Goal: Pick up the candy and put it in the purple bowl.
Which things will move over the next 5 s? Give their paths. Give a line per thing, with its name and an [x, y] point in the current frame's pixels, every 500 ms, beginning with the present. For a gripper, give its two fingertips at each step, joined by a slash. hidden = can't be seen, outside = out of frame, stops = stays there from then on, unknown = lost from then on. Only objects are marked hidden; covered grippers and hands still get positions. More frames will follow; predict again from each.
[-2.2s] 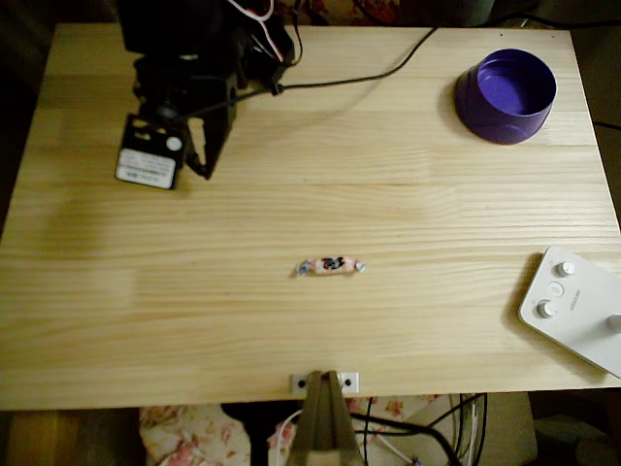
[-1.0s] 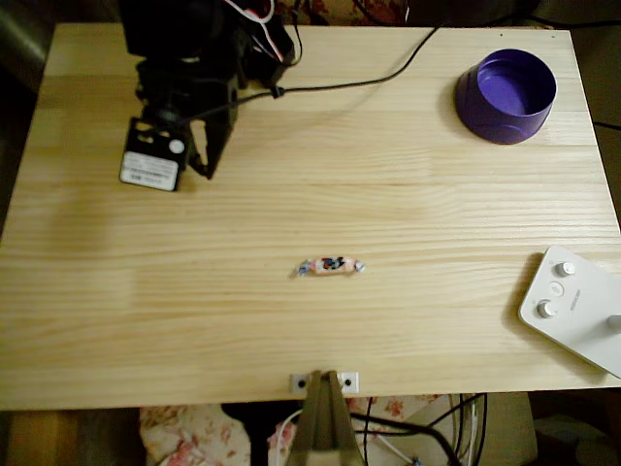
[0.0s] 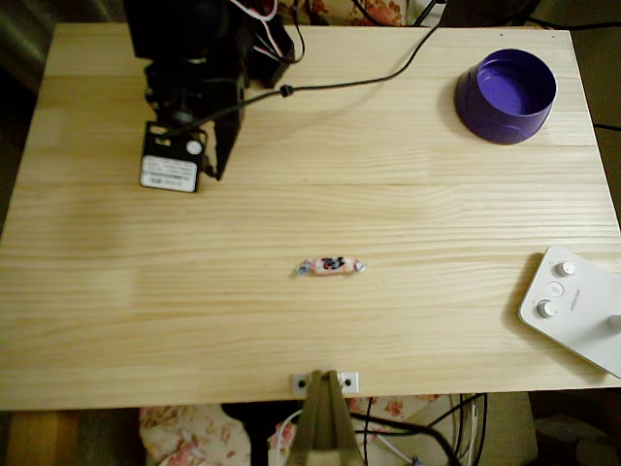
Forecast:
gripper: [217, 179]/[217, 179] [217, 179]/[217, 179] [217, 179]/[217, 179] [217, 179]/[217, 179] [217, 179]/[217, 179] [217, 179]/[217, 179] [201, 174]/[201, 174] [188, 198]/[188, 198] [226, 191]/[226, 191] [292, 192]/[292, 192] [326, 208]/[325, 210]

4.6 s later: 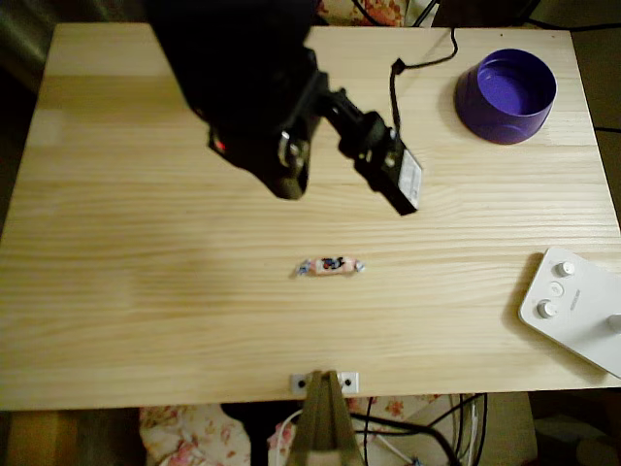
pink wrapped candy: [332, 266] [332, 266] [332, 266] [332, 266] [332, 266] [332, 266] [332, 266] [332, 266] [331, 266] [335, 263] [352, 229]
gripper: [299, 196]/[299, 196] [331, 214]/[329, 219] [332, 226]/[324, 249] [332, 234]/[320, 263] [335, 245]/[324, 274] [329, 251]/[317, 279] [324, 251]/[312, 278] [322, 255]/[312, 279] [323, 257]/[315, 274] [325, 264]/[320, 276] [320, 255]/[313, 266]

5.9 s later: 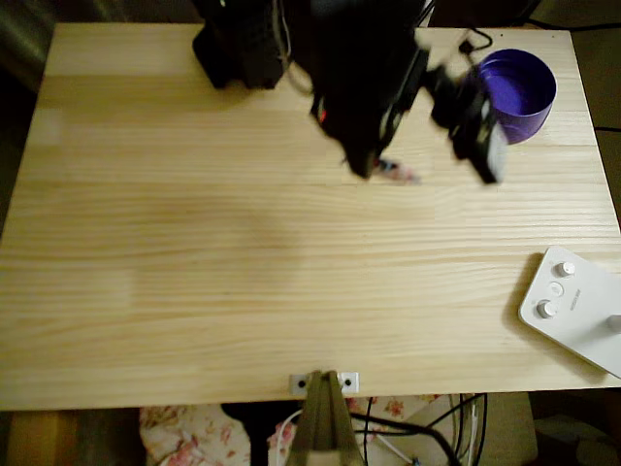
pink wrapped candy: [381, 168] hidden hidden hidden hidden [551, 14] [553, 39] [549, 50] [554, 50] [510, 101] [510, 101]
gripper: [373, 162]/[366, 174] [422, 60]/[418, 74] outside outside outside [550, 5]/[553, 18] [546, 38]/[548, 50] [550, 40]/[553, 52] [548, 45]/[551, 57] [548, 45]/[555, 72] [538, 57]/[544, 81]

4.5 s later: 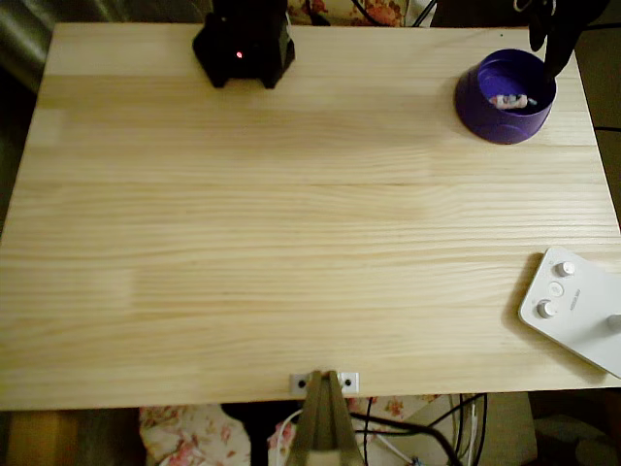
gripper: [548, 45]/[555, 72] [538, 57]/[544, 81] [506, 103]/[505, 104] [410, 158]/[409, 159] [300, 185]/[300, 185] [238, 183]/[238, 183] [212, 170]/[212, 170] [211, 177]/[211, 176] [207, 177]/[207, 177] stops

